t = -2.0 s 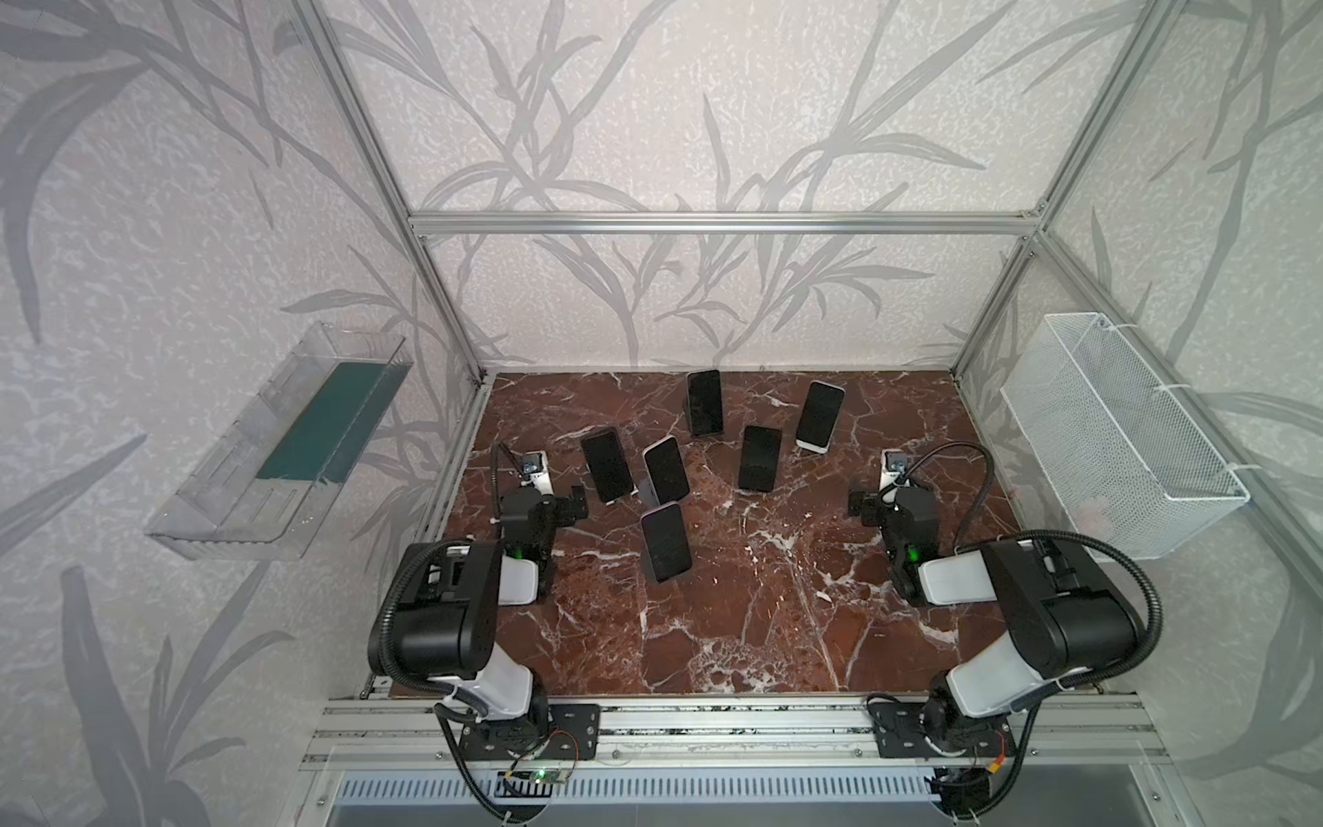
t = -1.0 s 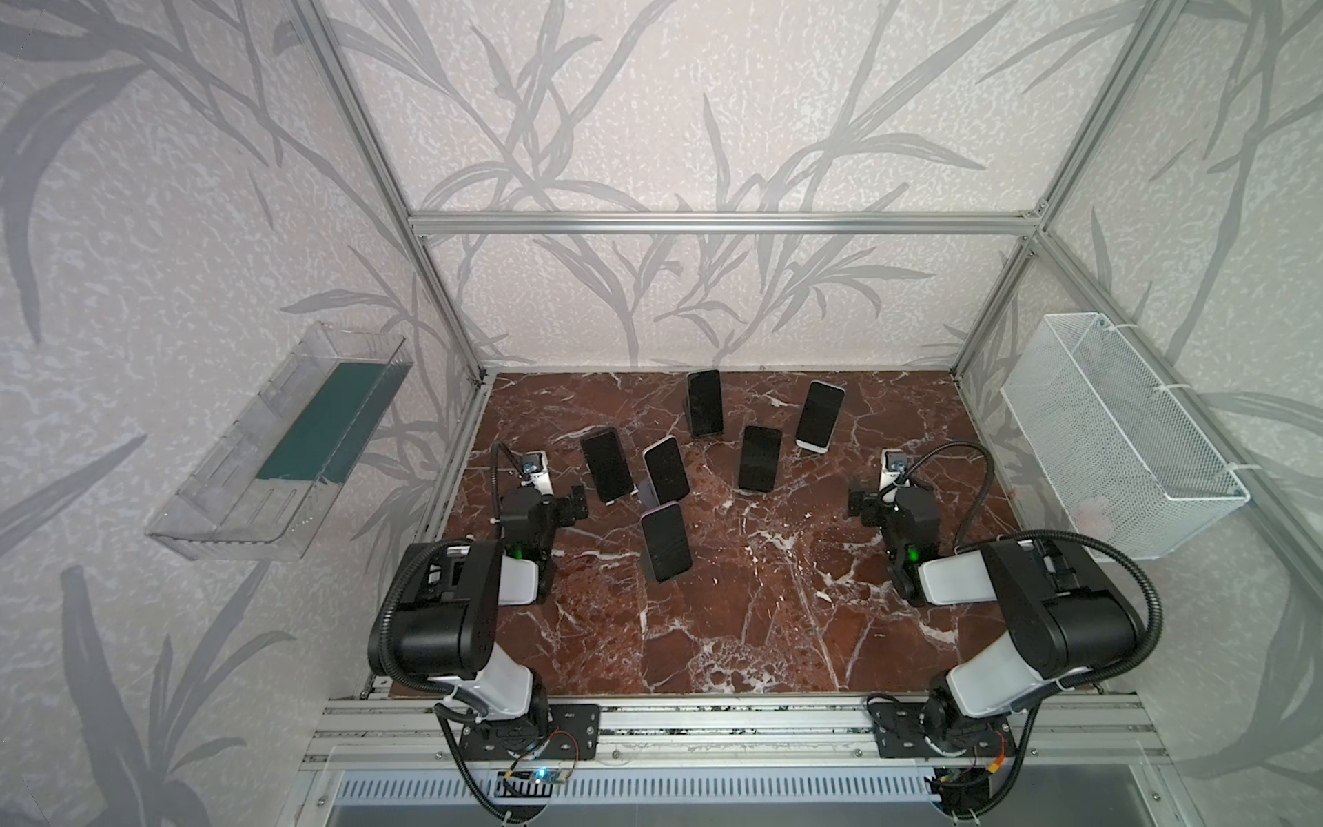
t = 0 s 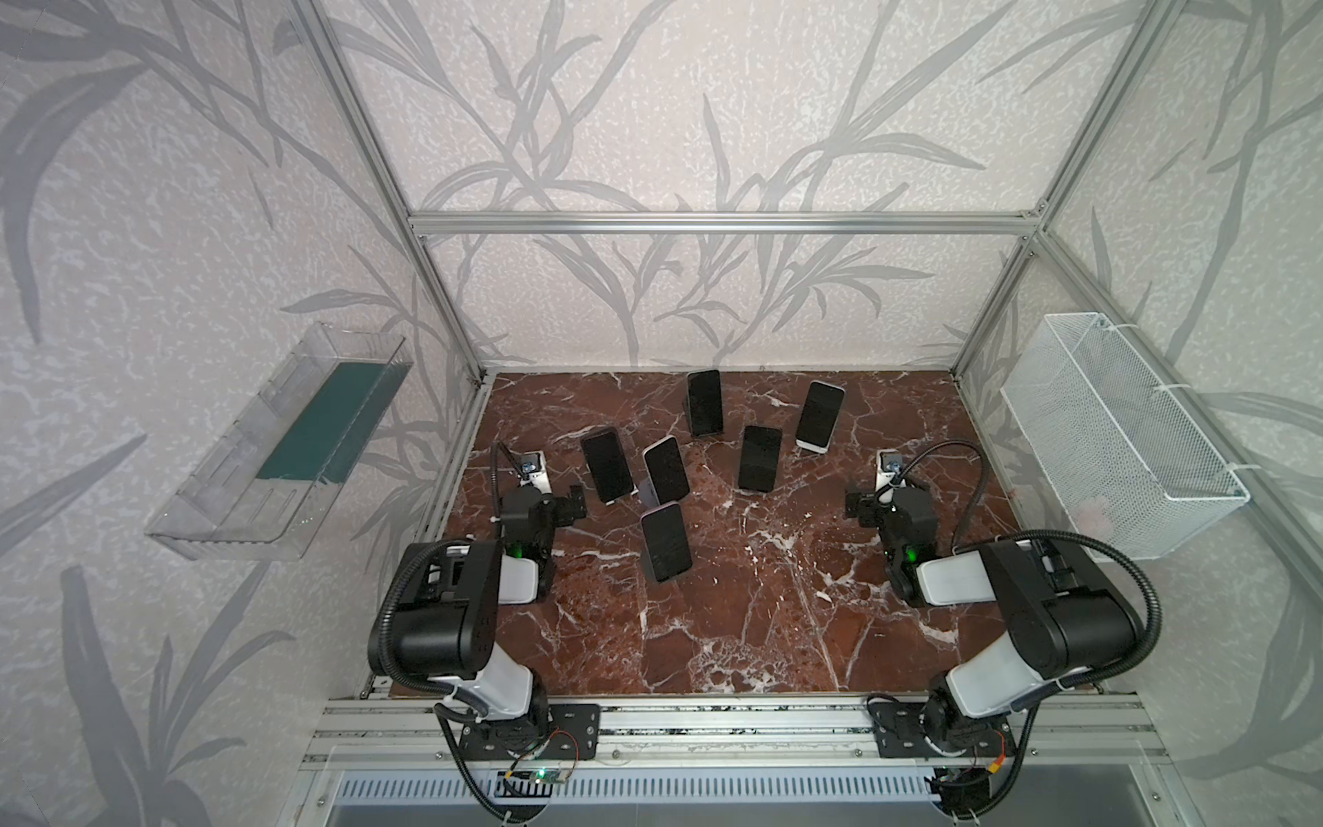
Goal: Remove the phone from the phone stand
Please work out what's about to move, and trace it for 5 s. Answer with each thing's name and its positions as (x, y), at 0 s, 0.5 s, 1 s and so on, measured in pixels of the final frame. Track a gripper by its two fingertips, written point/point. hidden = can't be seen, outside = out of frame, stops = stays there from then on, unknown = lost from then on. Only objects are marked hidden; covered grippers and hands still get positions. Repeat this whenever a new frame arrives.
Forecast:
robot's left gripper: (525, 484)/(575, 479) (505, 452)/(559, 443) (439, 438)/(486, 395) (502, 449)/(540, 413) (537, 437)/(568, 402) (567, 432)/(593, 400) (579, 426)/(602, 393) (582, 426)/(602, 392) (580, 422)/(596, 388) stops
robot's right gripper: (852, 479)/(904, 476) (853, 469)/(907, 465) (913, 415)/(959, 428) (852, 474)/(885, 478) (784, 510)/(822, 503) (802, 522)/(858, 521) (777, 532)/(832, 523) (675, 532)/(726, 504) (634, 535)/(684, 505) stops

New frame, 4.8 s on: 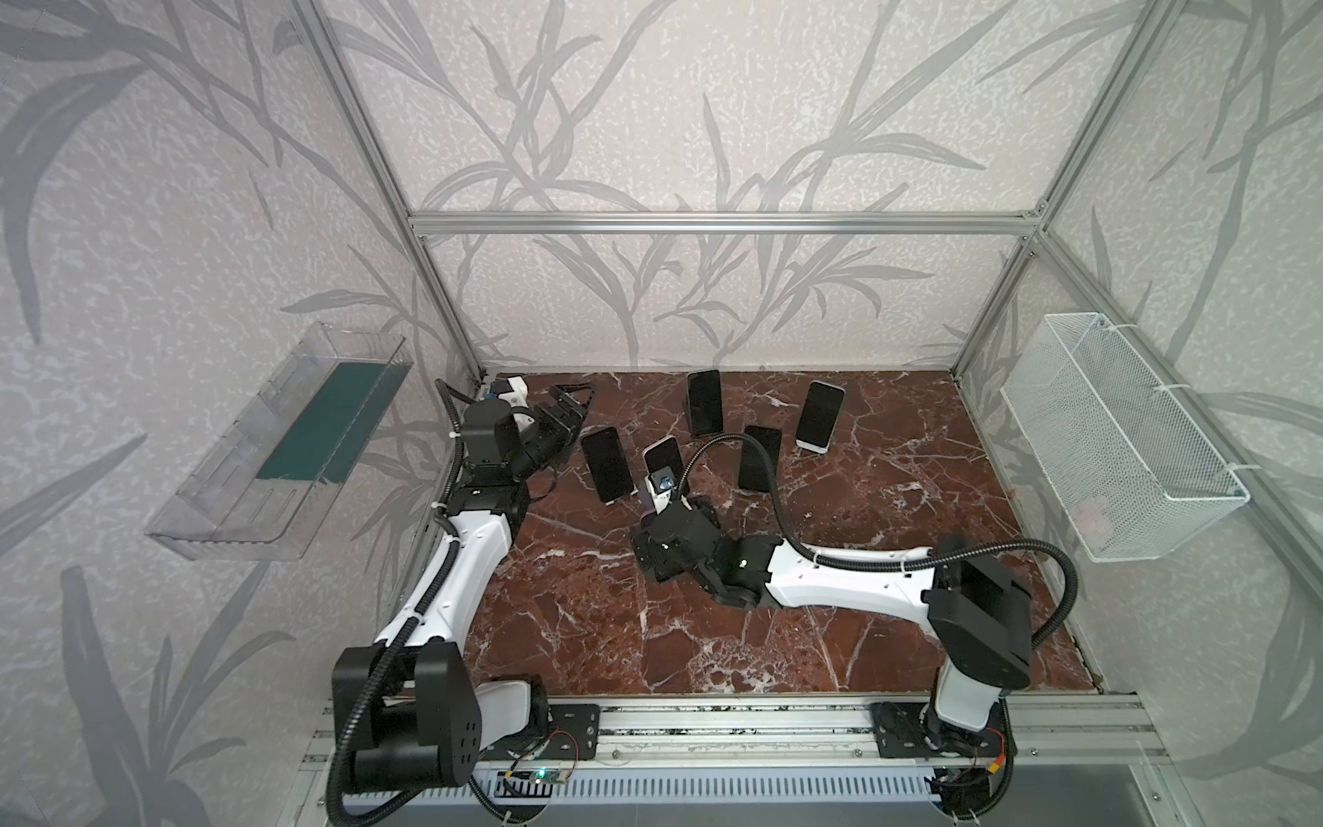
dark grey smartphone: (666, 542) (666, 542) (666, 542) (666, 542) (666, 542) (667, 543) (671, 543) (698, 531) (748, 520) (835, 521) (894, 538)
robot's left gripper: (580, 421)/(593, 386) (579, 420)/(591, 386) (579, 420)/(591, 386) (579, 420)/(591, 386) (580, 418)/(591, 388) (580, 418)/(591, 389) (581, 417)/(591, 388) (607, 412)/(618, 384) (666, 430)/(679, 408) (698, 440)/(710, 419) (701, 439)/(711, 418)
robot's right gripper: (631, 529)/(680, 504) (632, 531)/(679, 508) (637, 531)/(682, 510) (637, 532)/(680, 512) (638, 531)/(675, 513) (638, 533)/(674, 513) (641, 535)/(677, 513) (652, 521)/(690, 497) (721, 498)/(763, 478) (813, 500)/(860, 490) (876, 513)/(925, 508)

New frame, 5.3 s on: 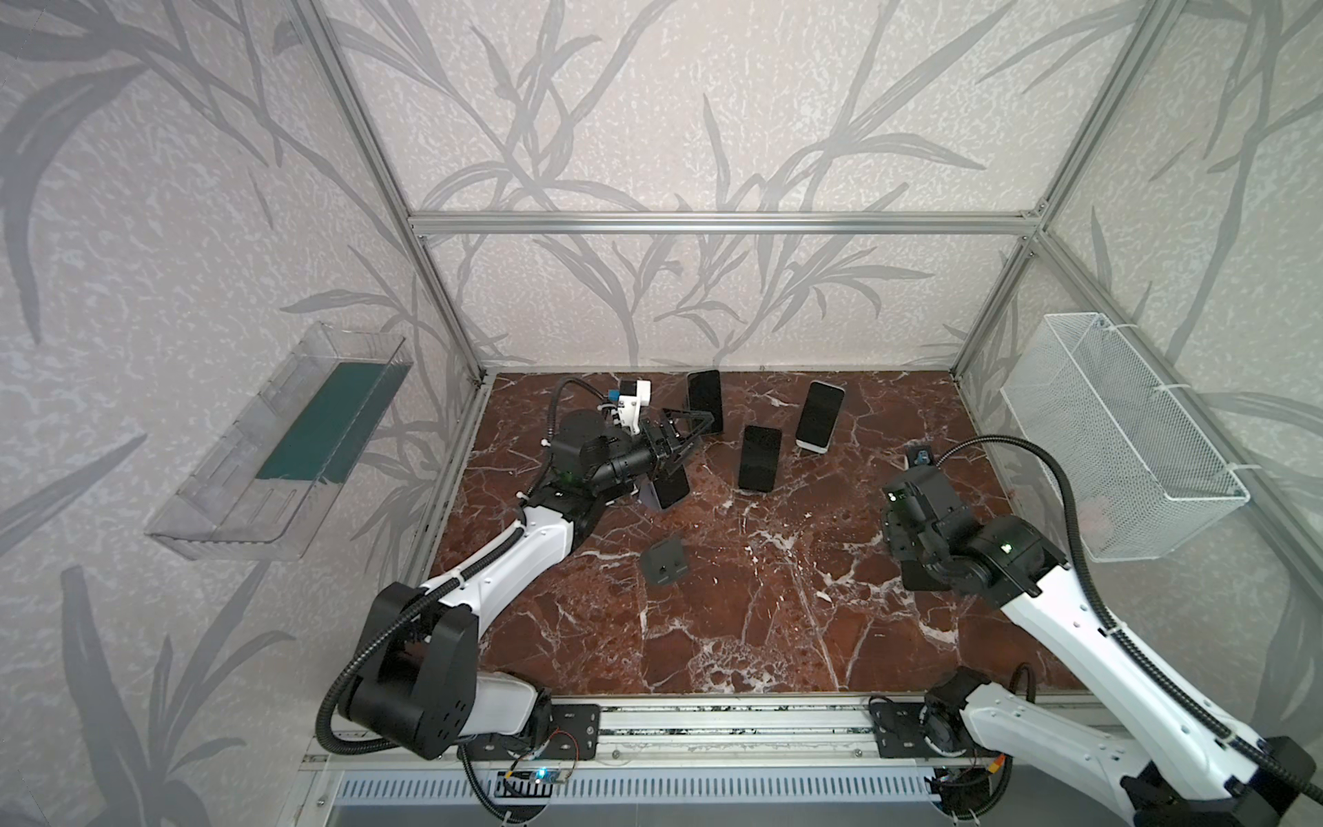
dark grey smartphone: (920, 548) (879, 566) (830, 575) (780, 583) (767, 584) stops
robot's left gripper: (701, 440)/(711, 419) (702, 442)/(712, 421) (697, 453)/(711, 431) (697, 458)/(712, 435) (696, 459)/(711, 436) (694, 463)/(711, 439) (693, 459)/(710, 436) (665, 430)/(679, 408) (583, 420)/(598, 390) (590, 422)/(605, 393) (592, 430)/(609, 402)
robot's right gripper: (892, 520)/(942, 516) (830, 561)/(873, 557) (757, 570)/(796, 568) (743, 565)/(782, 564) (744, 565)/(782, 563) (742, 564)/(780, 561) (743, 560)/(784, 556) (736, 539)/(785, 524) (648, 545)/(696, 513) (637, 562)/(678, 537) (656, 559)/(683, 542)

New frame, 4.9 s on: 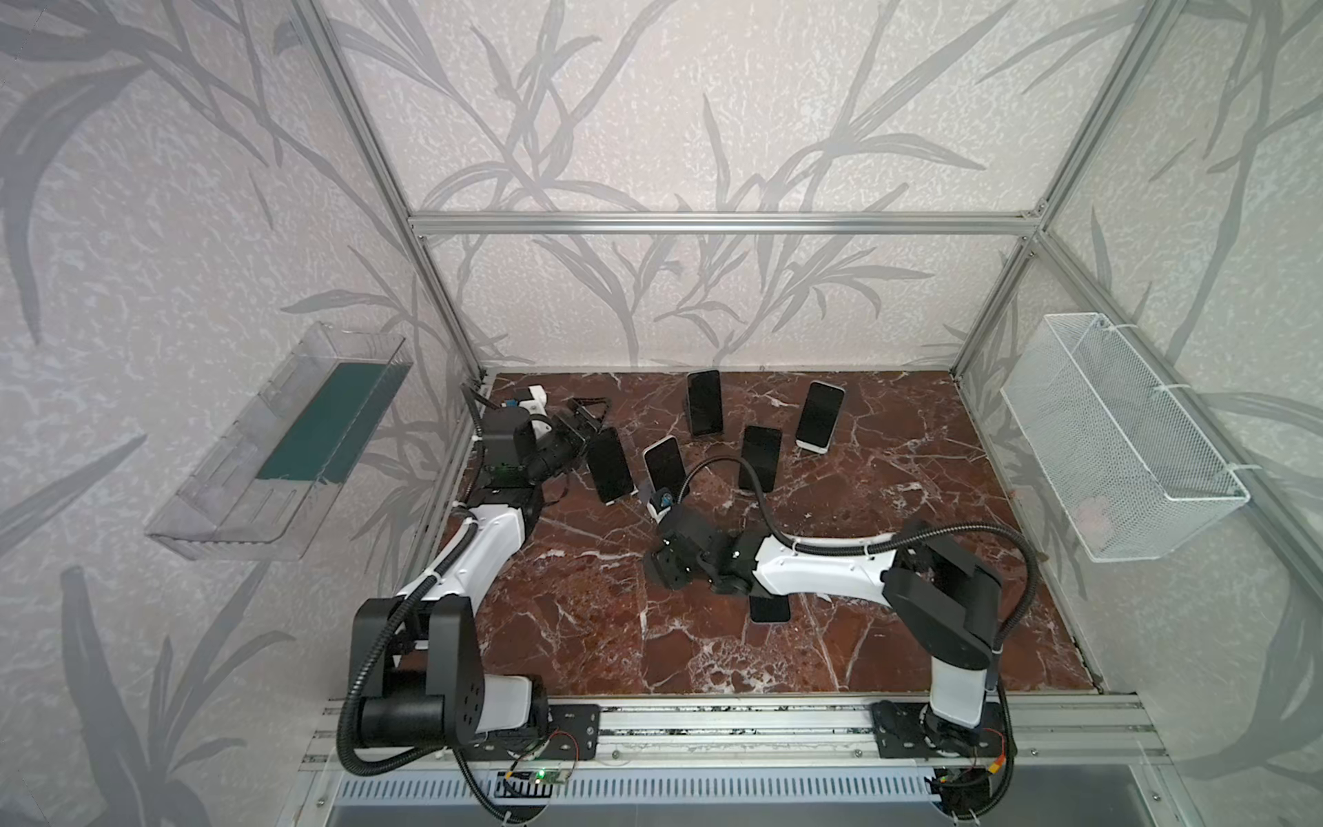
dark grey round phone stand: (664, 560) (663, 565) (654, 566) (648, 566) (675, 558) (785, 513) (874, 463) (887, 459) (881, 467) (872, 473) (872, 473)
robot's left gripper: (593, 429)/(608, 401) (592, 432)/(609, 405) (591, 423)/(605, 396) (589, 417)/(603, 391) (587, 414)/(601, 388) (590, 406)/(603, 382) (632, 424)/(652, 407) stops
robot's right gripper: (653, 558)/(679, 541) (653, 559)/(678, 541) (638, 562)/(663, 545) (630, 562)/(656, 544) (642, 557)/(668, 539) (758, 513)/(789, 501) (869, 458)/(904, 458) (886, 432)/(917, 437) (867, 451)/(896, 456) (857, 457)/(898, 465) (855, 428)/(901, 436)

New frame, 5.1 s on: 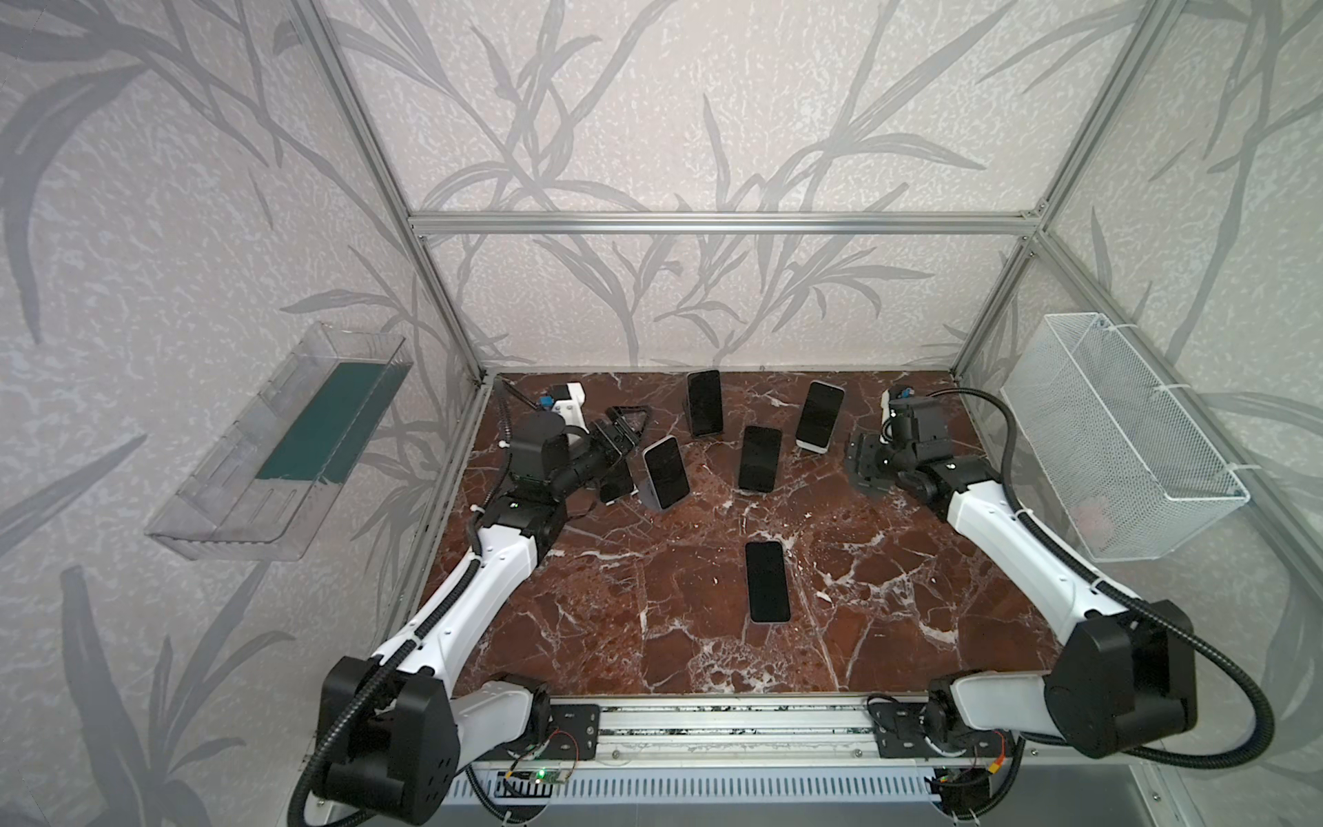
robot's left gripper: (630, 432)/(650, 409) (640, 389)/(662, 364) (640, 414)/(655, 385) (638, 409)/(654, 381) (635, 409)/(651, 381) (617, 407)/(632, 374) (618, 403)/(631, 372) (615, 402)/(627, 370) stops
robot's right gripper: (847, 446)/(895, 452) (872, 468)/(919, 476) (808, 469)/(857, 472) (821, 442)/(861, 448) (803, 427)/(838, 431) (785, 412)/(831, 414) (758, 421)/(814, 419) (738, 426)/(791, 426) stops

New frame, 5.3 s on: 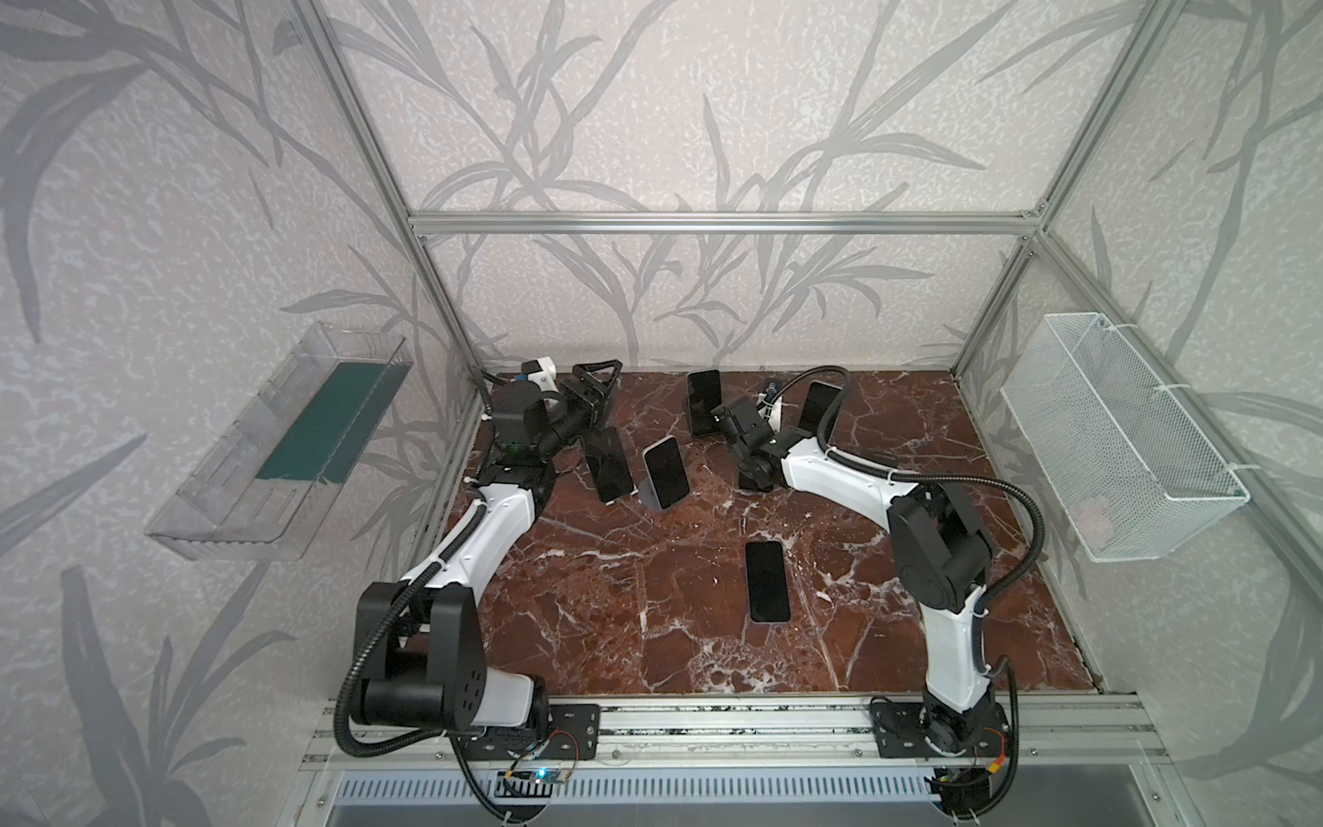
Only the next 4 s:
black smartphone: (759, 459) (759, 458) (759, 457) (760, 456) (764, 456) (781, 463) (801, 498) (821, 533) (841, 569)
robot's left gripper: (613, 394)/(619, 364) (613, 393)/(618, 364) (615, 394)/(619, 365) (616, 396)/(620, 367) (624, 397)/(629, 369) (650, 406)/(660, 379) (666, 409)/(678, 385) (691, 422)/(706, 401) (702, 427)/(718, 407)
robot's right gripper: (745, 425)/(788, 435) (747, 426)/(783, 434) (746, 425)/(781, 433) (745, 434)/(781, 437) (748, 433)/(786, 434) (765, 434)/(804, 433) (798, 462)/(840, 457) (821, 516)/(862, 510) (817, 545)/(855, 539)

